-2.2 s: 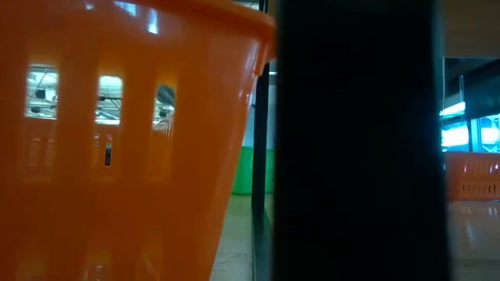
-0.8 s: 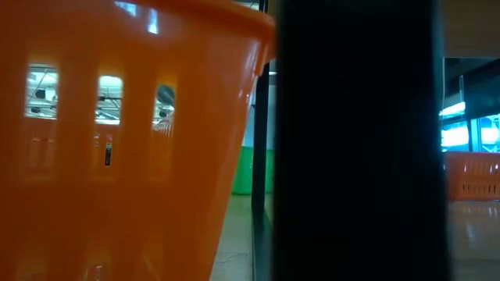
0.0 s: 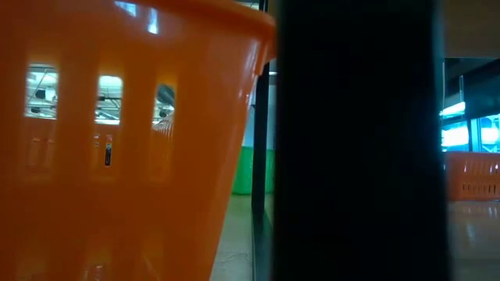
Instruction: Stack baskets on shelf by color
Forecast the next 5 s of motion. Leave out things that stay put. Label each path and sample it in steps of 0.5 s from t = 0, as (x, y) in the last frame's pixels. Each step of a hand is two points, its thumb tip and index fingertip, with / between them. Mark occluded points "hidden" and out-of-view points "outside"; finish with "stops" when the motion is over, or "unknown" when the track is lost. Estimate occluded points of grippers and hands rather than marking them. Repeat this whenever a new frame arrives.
small orange plastic basket: (477, 176) (477, 176) (475, 176) (462, 123) hidden hidden hidden hidden hidden hidden hidden

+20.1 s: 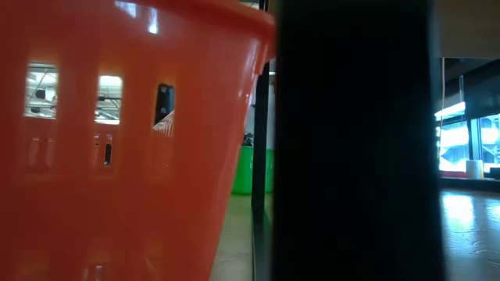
human hand: outside outside (497, 146)/(498, 155) outside outside (497, 158)/(498, 164) (496, 154)/(498, 160) (498, 137)/(498, 141) outside outside outside

